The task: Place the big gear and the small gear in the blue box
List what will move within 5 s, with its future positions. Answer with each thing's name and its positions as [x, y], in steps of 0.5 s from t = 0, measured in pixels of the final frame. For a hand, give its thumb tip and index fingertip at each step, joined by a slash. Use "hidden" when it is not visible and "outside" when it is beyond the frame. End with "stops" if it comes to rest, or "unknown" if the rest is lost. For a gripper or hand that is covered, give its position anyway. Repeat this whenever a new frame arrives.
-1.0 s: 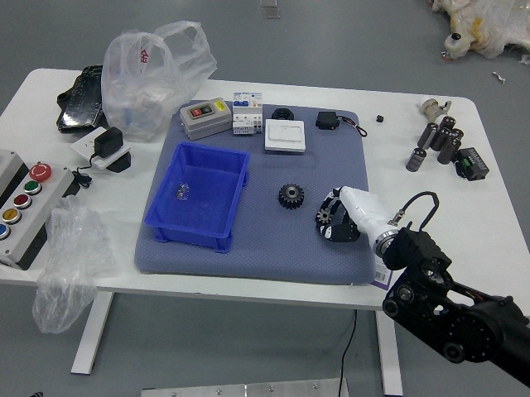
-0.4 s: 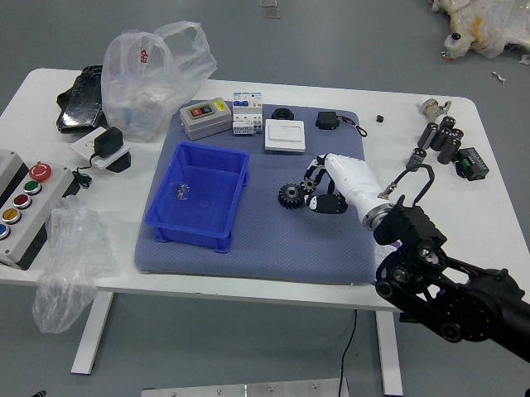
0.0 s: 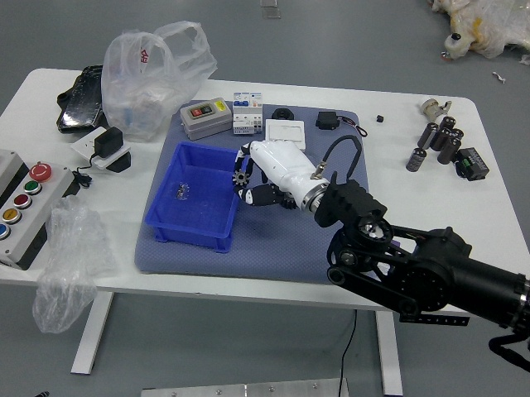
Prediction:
small black gear: [241, 178] [213, 201] [205, 213] [205, 213] [205, 213] [205, 213] [205, 213] [205, 213] [205, 217] [203, 225] [202, 228]
big black gear: [291, 196] hidden hidden [291, 196] [291, 196] [289, 188] [266, 173] [223, 177] [211, 186] [217, 179] [219, 176]
white and black robot hand: [238, 189]/[237, 168] [212, 212]/[208, 190] [205, 193]/[198, 151] [255, 203]/[259, 163] [280, 213]/[287, 177] [284, 204]/[287, 176] [263, 189]/[263, 159] [224, 196]/[219, 161] [218, 196]/[214, 159] [236, 166]/[234, 127] [293, 122]/[302, 92]

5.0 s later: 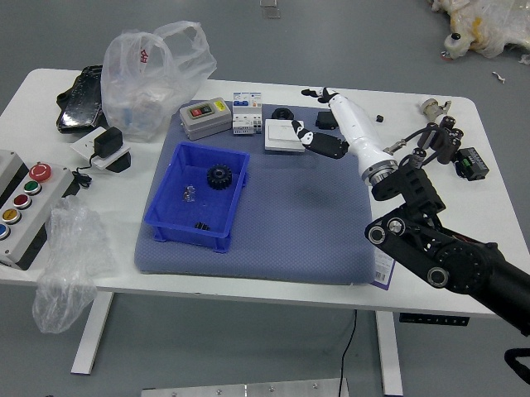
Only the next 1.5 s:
white and black robot hand: [293, 122]/[302, 92] [315, 145]/[328, 122] [312, 156]/[325, 134] [287, 156]/[298, 156]

